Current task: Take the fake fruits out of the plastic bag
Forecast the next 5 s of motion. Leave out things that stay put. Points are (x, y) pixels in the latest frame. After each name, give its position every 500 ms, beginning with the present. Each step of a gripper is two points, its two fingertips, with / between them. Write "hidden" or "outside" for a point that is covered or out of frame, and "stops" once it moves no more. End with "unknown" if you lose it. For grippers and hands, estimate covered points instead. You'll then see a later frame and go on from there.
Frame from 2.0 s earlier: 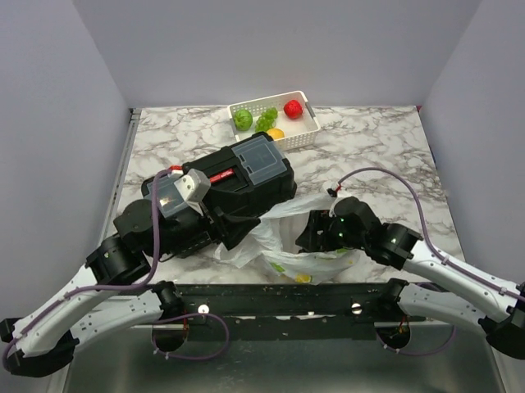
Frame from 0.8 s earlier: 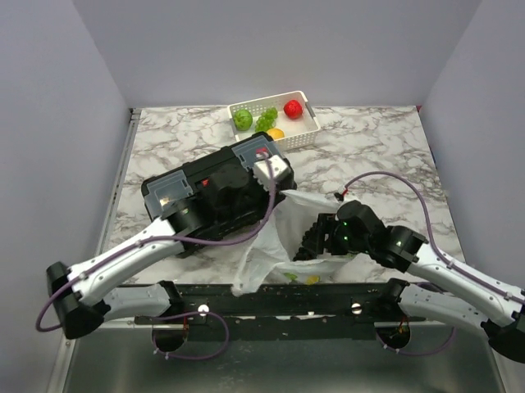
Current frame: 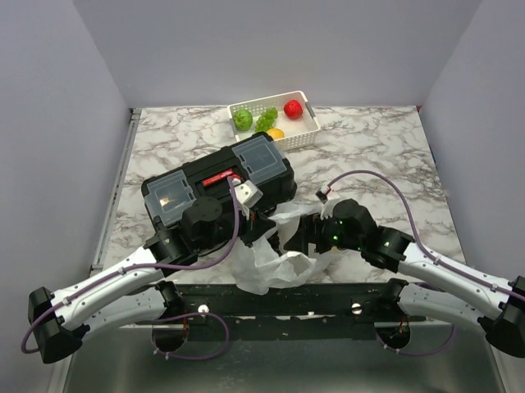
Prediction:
white plastic bag: (282, 249) (284, 252) (286, 252) (283, 252) (278, 255) (275, 257) (272, 259) (271, 259) (268, 259) stops
dark purple grape bunch: (276, 243) (278, 244) (283, 245) (287, 246) (285, 249) (282, 253) (281, 253) hidden hidden (280, 252) (280, 251)
robot's left gripper: (276, 223)/(276, 223) (280, 224)/(280, 224) (278, 227)/(278, 227) (268, 232)/(268, 232) (260, 241)/(260, 241) (248, 252)/(263, 263) (249, 253)/(264, 263) (252, 251)/(266, 261) (252, 249)/(266, 258) (250, 248)/(264, 256) (251, 245)/(265, 254)
robot's right gripper: (285, 246)/(304, 239) (264, 250)/(287, 240) (275, 244)/(286, 241) (290, 232)/(290, 232) (278, 255)/(280, 253) (267, 274)/(271, 271) (279, 247)/(293, 244) (268, 243)/(288, 238) (274, 238)/(274, 238) (276, 242)/(276, 242) (282, 244)/(282, 244)

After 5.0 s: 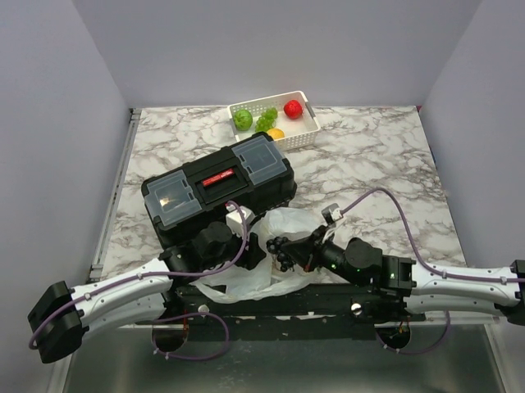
white plastic bag: (265, 258) (269, 261) (275, 258) (280, 259) (285, 259) (297, 252) (323, 237) (348, 220) (346, 210) stops
dark purple grape bunch: (280, 251) (284, 221) (314, 173) (305, 127) (289, 115) (294, 122) (298, 125) stops
robot's left gripper: (252, 244)/(265, 253) (255, 238)/(269, 247) (257, 238)/(270, 247) (265, 243)/(270, 247) (271, 240)/(274, 242) (278, 239)/(278, 240) (319, 223)/(319, 223) (352, 199)/(352, 199) (346, 184)/(354, 199) (289, 176)/(303, 197) (176, 159)/(209, 180)
robot's right gripper: (282, 244)/(282, 244) (286, 212)/(286, 212) (317, 162)/(317, 162) (309, 120)/(309, 120) (287, 104)/(288, 104) (280, 119)/(300, 119) (321, 105)/(352, 110) (378, 123)/(410, 135) (387, 146)/(419, 158) (381, 156)/(413, 166) (398, 161)/(431, 170)

